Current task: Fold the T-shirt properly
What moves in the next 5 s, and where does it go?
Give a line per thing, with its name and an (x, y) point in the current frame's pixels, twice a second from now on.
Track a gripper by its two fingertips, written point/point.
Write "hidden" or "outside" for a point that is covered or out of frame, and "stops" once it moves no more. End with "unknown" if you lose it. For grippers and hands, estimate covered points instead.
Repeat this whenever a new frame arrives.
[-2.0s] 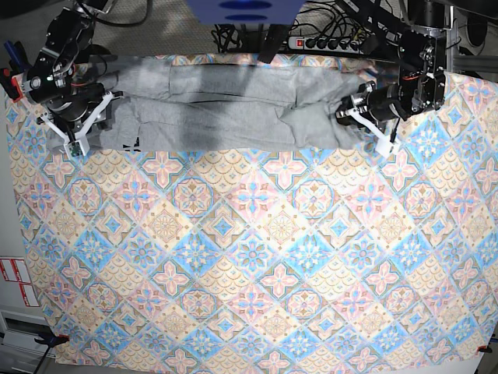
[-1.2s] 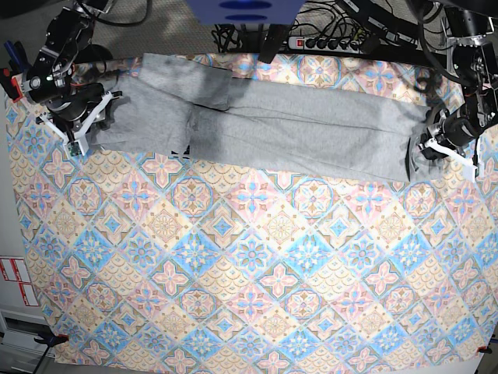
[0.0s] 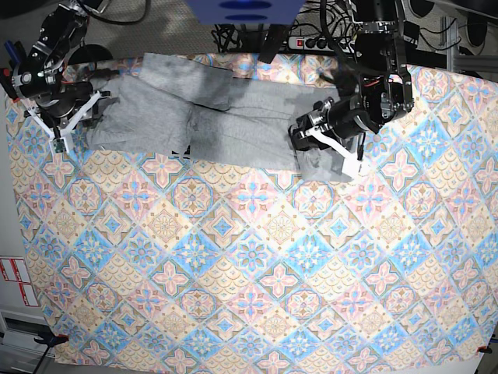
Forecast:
gray T-shirt with black lettering: (219, 119) (220, 119) (222, 119) (223, 119) (223, 119) (223, 119) (223, 119) (214, 126) (207, 137) (228, 135) (249, 132)
robot's left gripper: (295, 142)/(293, 143) (267, 143)/(259, 144) (326, 145)/(318, 146) (346, 147)/(337, 148) (345, 146)/(336, 146) (344, 147)/(336, 148) (344, 148)/(336, 148) (344, 148)/(336, 148) (345, 147)/(336, 148) (346, 147)/(337, 147) (353, 146)/(344, 147)
robot's right gripper: (90, 114)/(76, 116) (89, 118)/(76, 120) (88, 128)/(75, 130) (96, 112)/(78, 115) (129, 107)/(102, 110) (131, 104)/(105, 105) (131, 104)/(124, 104) (101, 138)/(99, 137) (84, 145)/(82, 145) (188, 142)/(185, 144) (255, 143)/(253, 146)

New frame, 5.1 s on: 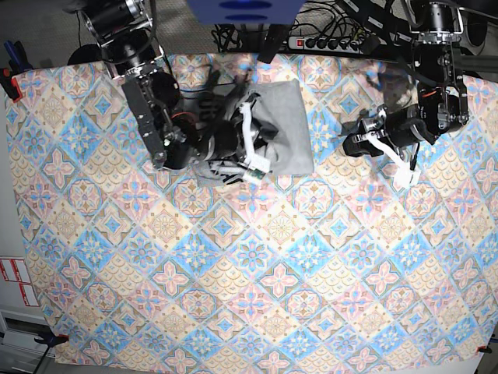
gray T-shirt with black lettering: (254, 132) (258, 129) (258, 129) (258, 129) (258, 129) (258, 129) (269, 124) (279, 120) (282, 121) (278, 124) (261, 140)
robot's left gripper: (352, 146)/(344, 147) (351, 145)/(342, 146) (306, 138)/(297, 136) (271, 117)/(270, 117) (319, 85)/(318, 85) (266, 133)/(265, 133) (283, 115)/(282, 114) (344, 117)/(343, 117) (301, 93)/(300, 92) (295, 91)/(294, 90) (300, 87)/(299, 87)
robot's right gripper: (266, 125)/(264, 128) (242, 165)/(234, 173) (232, 157)/(227, 162) (220, 157)/(218, 160) (216, 156)/(214, 158) (203, 160)/(200, 163) (206, 159)/(203, 162) (206, 160)/(204, 162) (244, 149)/(242, 153) (234, 153)/(232, 156) (193, 172)/(190, 175)

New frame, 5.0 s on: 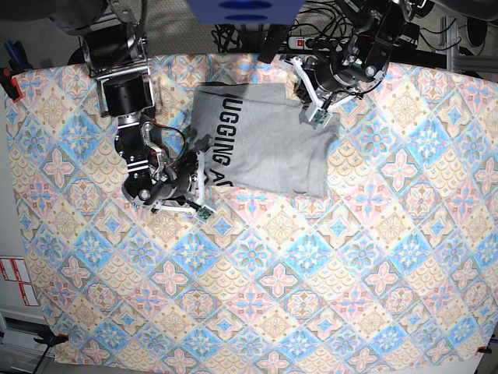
gray T-shirt with black lettering: (261, 140) (230, 153) (228, 153) (224, 159) (225, 177) (225, 181) (225, 181) (225, 181) (185, 190) (128, 196) (121, 195)
robot's left gripper: (300, 87)/(299, 87) (296, 111)/(295, 110) (278, 125)/(277, 124) (280, 154)/(279, 154) (264, 200)/(263, 199) (294, 206)/(293, 206) (350, 156)/(349, 155) (347, 152)/(346, 152) (347, 153)/(346, 153) (347, 153)/(346, 153) (346, 149)/(345, 148)
robot's right gripper: (193, 172)/(190, 175) (149, 186)/(146, 188) (171, 184)/(168, 186) (149, 157)/(146, 159) (144, 131)/(141, 133) (200, 140)/(198, 144) (248, 168)/(245, 171) (264, 156)/(262, 158) (192, 174)/(190, 175) (142, 181)/(139, 182) (140, 177)/(137, 179)

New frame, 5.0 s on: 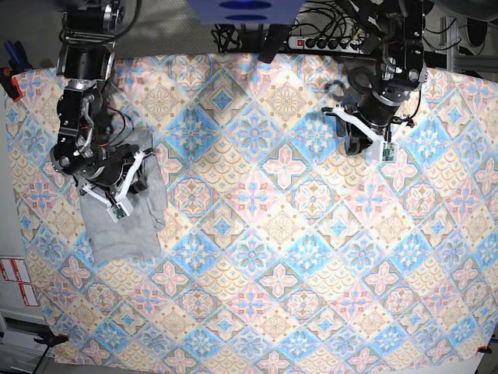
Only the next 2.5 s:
robot's left gripper: (346, 149)/(345, 148) (344, 115)/(343, 115) (342, 48)/(341, 48) (345, 19)/(344, 19) (316, 2)/(315, 2) (315, 3)/(314, 3)
robot's right gripper: (140, 177)/(137, 179) (94, 115)/(91, 116) (78, 48)/(76, 48) outside outside (174, 3)/(174, 3)

